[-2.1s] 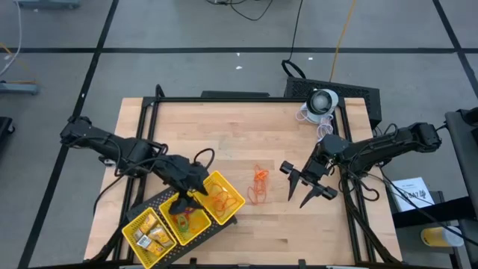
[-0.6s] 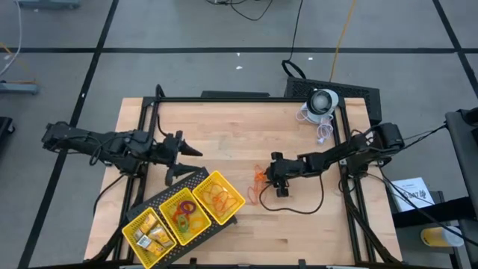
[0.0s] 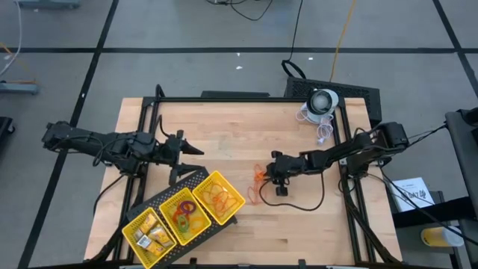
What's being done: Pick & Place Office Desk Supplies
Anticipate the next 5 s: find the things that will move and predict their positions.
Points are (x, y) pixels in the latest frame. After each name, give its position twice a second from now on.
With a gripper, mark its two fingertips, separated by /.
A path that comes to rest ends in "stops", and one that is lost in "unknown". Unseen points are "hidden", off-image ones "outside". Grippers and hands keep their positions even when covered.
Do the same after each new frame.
orange rubber band: (259, 174) (259, 174) (259, 174) (259, 174) (260, 177) (258, 179) (256, 178) (252, 173) (246, 166) (241, 160) (241, 157)
robot's left gripper: (204, 153)/(203, 167) (204, 152)/(203, 166) (204, 152)/(203, 166) (204, 152)/(203, 166) (204, 152)/(203, 166) (204, 152)/(203, 166) (210, 150)/(210, 163) (215, 151)/(215, 166) (234, 159)/(232, 174) (245, 153)/(246, 168) (246, 146)/(248, 160)
robot's right gripper: (264, 179)/(264, 176) (265, 190)/(264, 185) (266, 192)/(265, 185) (266, 189)/(266, 188) (264, 186)/(264, 186) (258, 183)/(258, 183) (253, 179)/(253, 179) (251, 184)/(251, 184) (247, 172)/(247, 172) (243, 166)/(243, 166) (242, 166)/(242, 166)

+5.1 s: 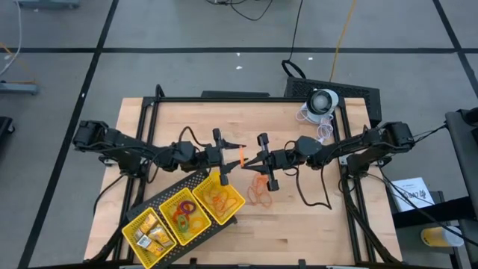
orange rubber band: (241, 156) (242, 160) (241, 158) (242, 158) (240, 150) (241, 146) (240, 144) (242, 144) (242, 146) stops
robot's left gripper: (246, 147)/(248, 159) (247, 155)/(247, 157) (245, 150)/(247, 160) (242, 147)/(246, 160) (240, 141)/(245, 154) (240, 141)/(245, 154) (227, 138)/(231, 151) (231, 133)/(238, 148) (242, 153)/(243, 170) (240, 144)/(243, 164) (241, 142)/(244, 162)
robot's right gripper: (242, 166)/(242, 166) (242, 166)/(242, 166) (243, 166)/(243, 166) (246, 164)/(246, 164) (245, 151)/(245, 151) (246, 147)/(246, 147) (246, 146)/(246, 146) (240, 149)/(240, 149) (240, 151)/(240, 151) (240, 152)/(240, 152) (240, 157)/(240, 157)

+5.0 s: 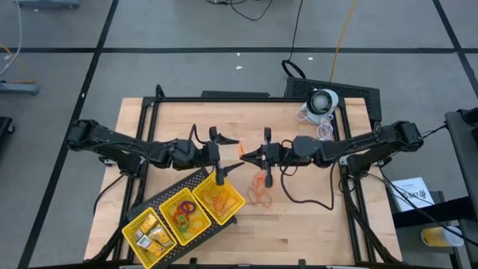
orange rubber band: (240, 149) (241, 149) (243, 142) (242, 151) (239, 153) (239, 154) (232, 166) (222, 185) (215, 197) (217, 198) (220, 199)
robot's left gripper: (241, 142)/(244, 162) (241, 142)/(245, 162) (241, 142)/(244, 161) (241, 141)/(244, 160) (246, 142)/(250, 160) (246, 146)/(248, 155) (247, 152)/(247, 153) (231, 175)/(231, 176) (219, 201)/(218, 203) (223, 193)/(217, 208) (217, 179)/(210, 197)
robot's right gripper: (240, 157)/(240, 157) (240, 157)/(240, 157) (242, 146)/(242, 146) (241, 154)/(241, 154) (238, 158)/(238, 158) (239, 158)/(239, 158) (241, 162)/(241, 154) (266, 147)/(269, 133) (266, 148)/(269, 135) (266, 148)/(269, 136) (265, 160)/(265, 148)

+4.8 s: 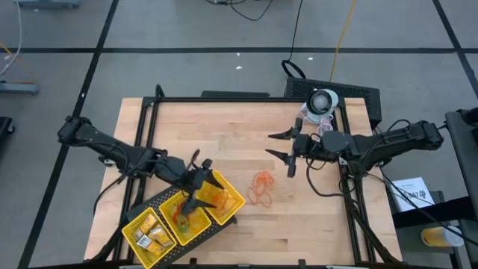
orange rubber band: (262, 179) (262, 179) (262, 179) (262, 179) (263, 178) (261, 161) (259, 152) (253, 153) (248, 156) stops
orange rubber band: (260, 184) (260, 184) (260, 184) (260, 184) (260, 184) (258, 178) (261, 172) stops
robot's left gripper: (223, 188)/(216, 207) (212, 170)/(207, 187) (211, 155)/(211, 170) (213, 158)/(213, 172) (213, 158)/(213, 172) (213, 158)/(213, 172) (214, 153)/(213, 168) (224, 148)/(223, 162) (246, 154)/(245, 168) (250, 153)/(250, 168) (250, 156)/(250, 165)
robot's right gripper: (266, 149)/(269, 137) (264, 172)/(264, 161) (269, 174)/(272, 167) (268, 178)/(271, 172) (270, 174)/(271, 173) (262, 157)/(262, 157) (259, 144)/(259, 144) (255, 149)/(255, 149) (246, 153)/(246, 153) stops

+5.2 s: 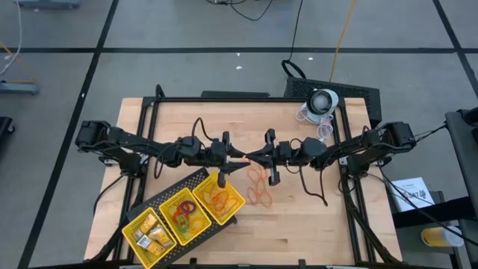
orange rubber band: (245, 158) (243, 159) (233, 177) (222, 194) (221, 202) (220, 206) (218, 208) (216, 210) stops
robot's left gripper: (250, 157)/(250, 164) (250, 161)/(250, 161) (236, 183)/(236, 183) (220, 204)/(220, 204) (226, 194)/(219, 205) (222, 176)/(214, 192) (218, 154)/(215, 170) (218, 152)/(215, 169) (218, 154)/(215, 170) (221, 156)/(219, 173) (222, 155)/(220, 172)
robot's right gripper: (246, 155)/(246, 155) (246, 157)/(246, 156) (256, 158)/(256, 148) (259, 160)/(258, 149) (258, 161)/(258, 150) (246, 184)/(244, 174) (241, 194)/(239, 185) (237, 205)/(233, 196) (252, 182)/(252, 172) (262, 172)/(265, 164) (266, 169)/(269, 163)

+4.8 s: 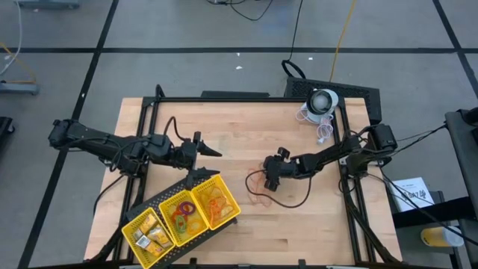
orange rubber band: (262, 170) (263, 170) (257, 154) (253, 153) (249, 152) (245, 153) (245, 153) (245, 153) (235, 168) (216, 193) (213, 200)
robot's left gripper: (222, 156)/(220, 172) (222, 155)/(220, 172) (222, 155)/(221, 172) (235, 150)/(236, 166) (245, 148)/(247, 163) (250, 146)/(252, 160) (253, 152)/(253, 161) (253, 156)/(253, 157) (251, 163)/(251, 164) (218, 200)/(218, 200) (222, 201)/(220, 204)
robot's right gripper: (265, 170)/(268, 163) (268, 165)/(268, 165) (259, 153)/(259, 153) (249, 148)/(249, 148) (249, 152)/(249, 152) (248, 152)/(248, 152) (248, 152)/(248, 152) (248, 152)/(248, 152) (256, 155)/(257, 145) (273, 152)/(273, 142) (275, 152)/(276, 143)

